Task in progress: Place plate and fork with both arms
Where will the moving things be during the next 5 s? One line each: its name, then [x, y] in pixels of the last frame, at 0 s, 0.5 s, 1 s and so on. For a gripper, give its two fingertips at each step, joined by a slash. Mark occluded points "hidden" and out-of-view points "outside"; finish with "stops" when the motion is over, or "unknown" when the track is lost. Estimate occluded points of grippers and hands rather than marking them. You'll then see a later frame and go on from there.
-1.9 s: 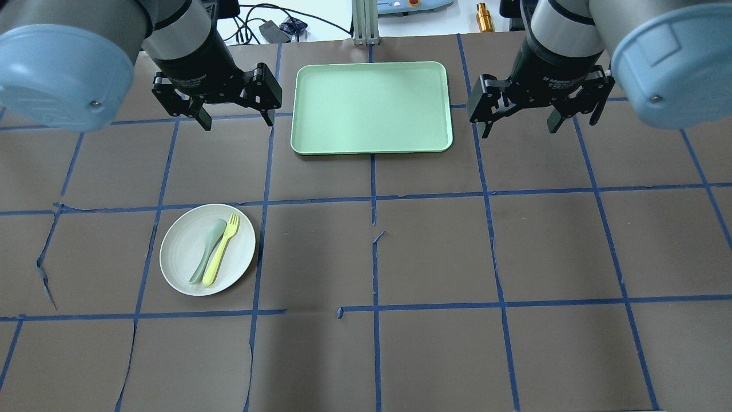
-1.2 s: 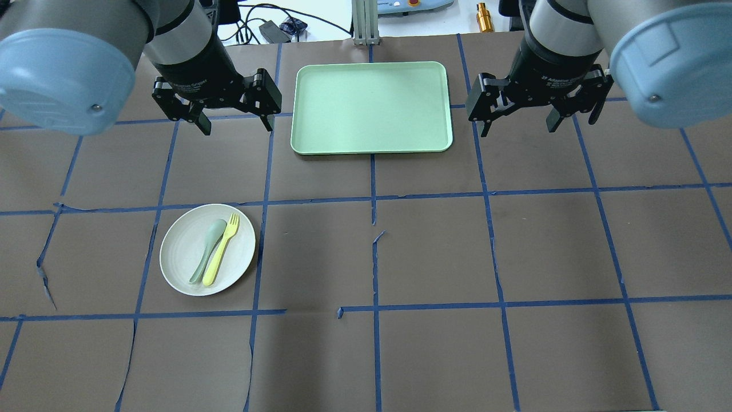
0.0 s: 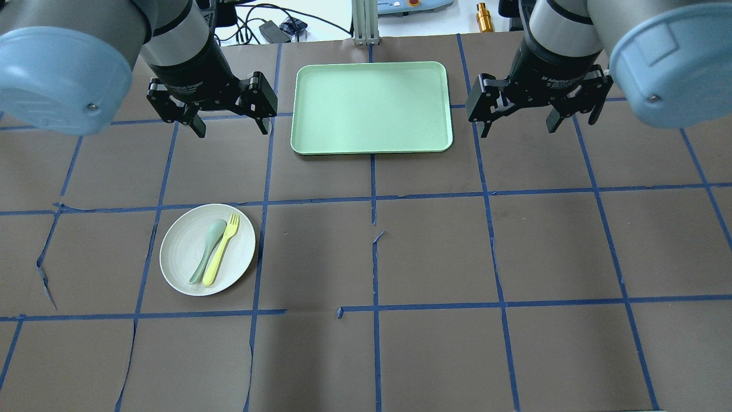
white round plate: [207, 250] [207, 250] [207, 250] [207, 250] [207, 250] [207, 250] [206, 249] [208, 235] [222, 199] [257, 152] [296, 114]
yellow plastic fork: [221, 250] [221, 250] [221, 250] [221, 250] [221, 250] [221, 250] [220, 249] [222, 235] [236, 199] [271, 153] [308, 115]
pale green spoon: [209, 250] [209, 250] [209, 250] [209, 250] [209, 250] [209, 250] [209, 249] [210, 236] [223, 200] [259, 155] [297, 119]
robot's left gripper: [206, 133]/[263, 130] [206, 134]/[263, 130] [145, 158]/[198, 154] [114, 205]/[160, 202] [131, 236]/[170, 233] [150, 251]/[175, 249] [164, 252]/[167, 252] [162, 233]/[165, 233] [173, 203]/[175, 202] [212, 160]/[214, 159] [254, 121]/[256, 120]

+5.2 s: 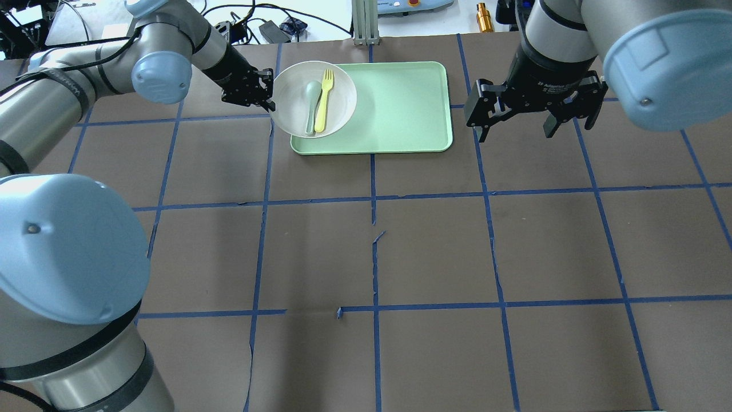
white round plate: [312, 100] [341, 92] [360, 95] [365, 97] stops
yellow plastic fork: [324, 100] [351, 94] [370, 96] [375, 98] stops
pale green spoon: [312, 105] [340, 99] [358, 101] [363, 103] stops
robot's left gripper: [271, 109]/[272, 108] [304, 101]/[306, 100] [320, 103]/[321, 102] [327, 106]/[329, 105] [329, 106]/[330, 105] [323, 106]/[342, 98] [283, 110]/[316, 96] [205, 139]/[246, 132] [171, 149]/[223, 143] [186, 152]/[243, 148] [183, 153]/[241, 150]

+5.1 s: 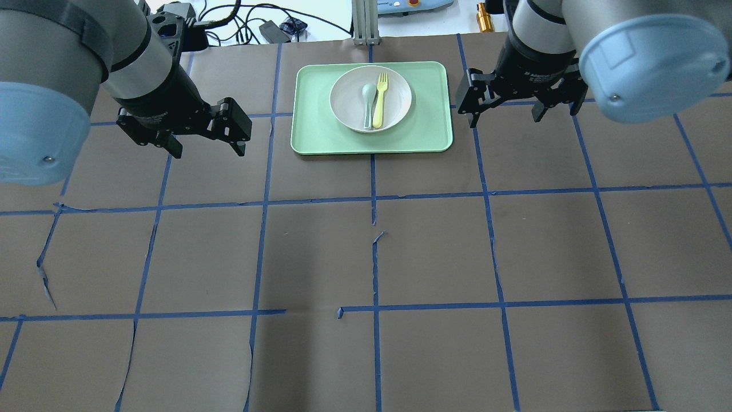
robot's right gripper: [475, 122]/[534, 118] [426, 89]/[475, 83] [392, 81]/[433, 77] [373, 86]/[410, 85] [363, 95]/[395, 95] [369, 106]/[393, 105] [371, 109]/[392, 108] stops

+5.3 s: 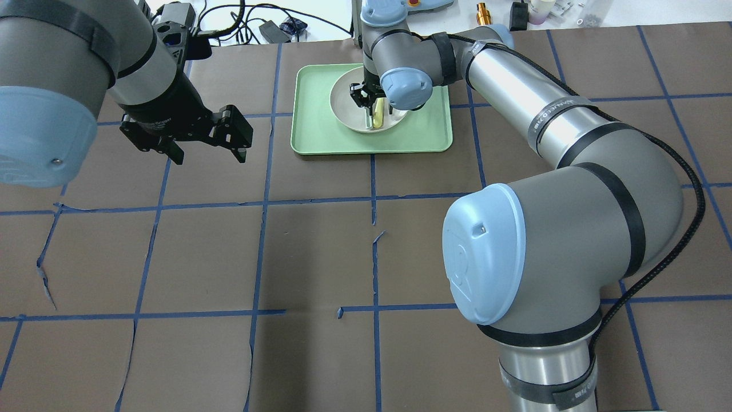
yellow plastic fork: [380, 101] [380, 101] [380, 101] [381, 100] [383, 99] [389, 94] [406, 86] [429, 86] [432, 97] stops
robot's right gripper: [374, 111]/[392, 110] [376, 110]/[393, 109] [376, 110]/[394, 109] [378, 112]/[392, 111] [380, 114]/[391, 113] [382, 110]/[391, 109] [406, 98]/[415, 97] [429, 103]/[438, 102] [430, 112]/[438, 111] [424, 110]/[447, 108] [436, 103]/[479, 99]

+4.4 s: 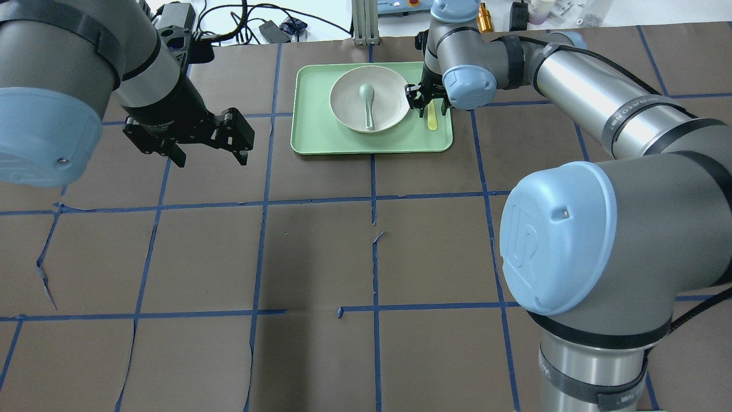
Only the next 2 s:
robot's right gripper: [425, 114]/[444, 112] [429, 101]/[470, 97] [468, 119]/[521, 114] [484, 137]/[544, 132] [481, 138]/[542, 134]

